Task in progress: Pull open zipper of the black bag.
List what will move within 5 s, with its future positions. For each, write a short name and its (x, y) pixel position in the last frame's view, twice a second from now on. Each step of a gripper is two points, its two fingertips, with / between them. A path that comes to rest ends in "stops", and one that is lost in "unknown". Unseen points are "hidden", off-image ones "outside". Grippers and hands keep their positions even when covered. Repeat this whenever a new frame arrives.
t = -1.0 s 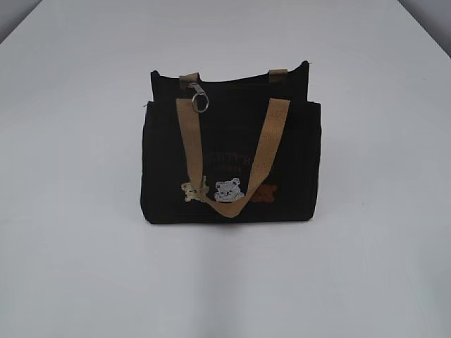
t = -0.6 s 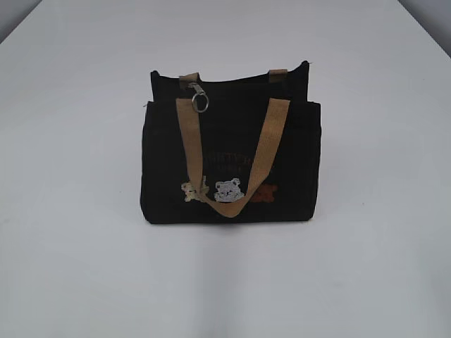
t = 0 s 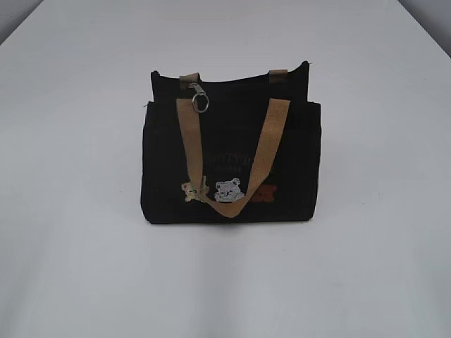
metal zipper pull with ring: (199, 98) (199, 98) (200, 98) (201, 98) (202, 98) (224, 97) (298, 91) (295, 94) stops
left gripper: outside (76, 129)/(55, 110) (161, 154)/(148, 134) (179, 147)/(168, 131) (181, 146)/(170, 130) (182, 146)/(170, 130) (178, 145)/(166, 129) (116, 156)/(105, 133) outside outside outside
right gripper: outside outside outside (336, 123)/(336, 108) (213, 94)/(212, 86) (217, 94)/(215, 87) (309, 99)/(306, 89) (403, 135)/(393, 121) outside outside outside

